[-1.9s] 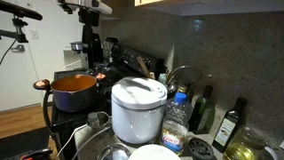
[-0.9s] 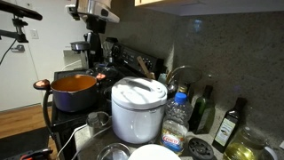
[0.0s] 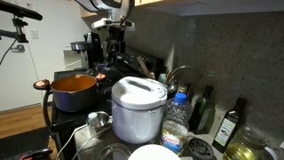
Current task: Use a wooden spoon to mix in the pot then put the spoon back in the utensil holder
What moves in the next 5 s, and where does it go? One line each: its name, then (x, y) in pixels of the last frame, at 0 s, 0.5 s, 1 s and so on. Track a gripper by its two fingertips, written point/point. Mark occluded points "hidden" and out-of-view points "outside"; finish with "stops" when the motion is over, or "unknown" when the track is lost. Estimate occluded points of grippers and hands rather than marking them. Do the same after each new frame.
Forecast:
gripper: (118, 64)/(109, 62) (126, 62)/(117, 61) (132, 61)/(126, 59) (133, 61)/(131, 58) (134, 61)/(134, 58) (134, 62)/(136, 59) (136, 61)/(137, 57) (137, 61)/(139, 57) (138, 62)/(138, 59) stops

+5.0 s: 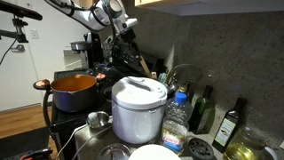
wooden spoon: (150, 77) (150, 75) (148, 68) (145, 62) (140, 56) (127, 55) (114, 61) (106, 64) (104, 62) (103, 60) (99, 59)
gripper: (140, 61)/(140, 61) (140, 58)/(140, 57) (136, 50)/(136, 50) (132, 42)/(132, 42) (128, 33)/(128, 33) (119, 33)/(119, 33) (110, 37)/(110, 37) (106, 39)/(106, 39) (105, 36)/(105, 35) (104, 34)/(104, 33) (100, 31)/(101, 31)

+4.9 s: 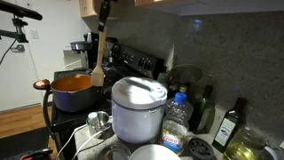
wooden spoon: (99, 59) (98, 57) (90, 59) (84, 62) (77, 69) (74, 78) (78, 79) (77, 80) (77, 80) (85, 79) (87, 77)
gripper: (100, 31)/(100, 31) (99, 29)/(99, 29) (93, 36)/(93, 35) (90, 37)/(90, 36) (81, 47)/(81, 46) (82, 59)/(81, 58) (92, 60)/(92, 59) (91, 61)/(90, 60) (85, 62)/(84, 62) (93, 61)/(92, 60) (100, 58)/(100, 58)

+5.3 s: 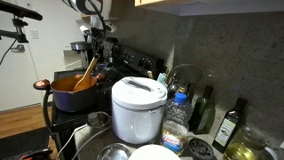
wooden spoon: (85, 77) (75, 78) (78, 79) (84, 73) (92, 65) (99, 59) (109, 56) (120, 68) (130, 67) (139, 62) (144, 58)
gripper: (96, 58)/(95, 57) (86, 60)/(86, 59) (89, 61)/(89, 60) (97, 53)/(96, 53) (103, 44)/(102, 43) (104, 33)/(104, 32) (112, 29)/(111, 29) (120, 44)/(119, 45) (124, 48)/(123, 48) (134, 39)/(133, 39) (137, 32)/(136, 32)

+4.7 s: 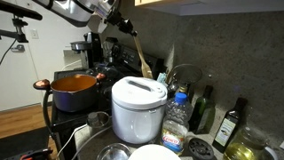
wooden spoon: (142, 60) (145, 56) (149, 61) (153, 64) (152, 63) (151, 63) (151, 63) (148, 62) (143, 69) (138, 75) (140, 68)
metal mesh strainer: (184, 75) (184, 75) (184, 75) (190, 79) (187, 77) stops
gripper: (136, 35)/(135, 36) (137, 31)/(137, 31) (143, 37)/(142, 38) (147, 41)/(146, 42) (146, 40)/(145, 41) (145, 40)/(144, 40) (145, 40)/(145, 40) (145, 39)/(144, 39) (143, 54)/(143, 54) (140, 53)/(140, 52) (136, 45)/(135, 45)

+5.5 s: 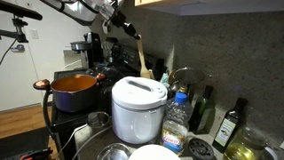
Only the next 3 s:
wooden spoon: (143, 61) (153, 60) (156, 64) (156, 68) (151, 72) (150, 76) (150, 76)
gripper: (139, 39)/(139, 39) (146, 38)/(145, 38) (148, 38)/(148, 39) (150, 49)/(150, 49) (151, 51)/(150, 52) (147, 56)/(146, 55) (137, 62)/(135, 60)

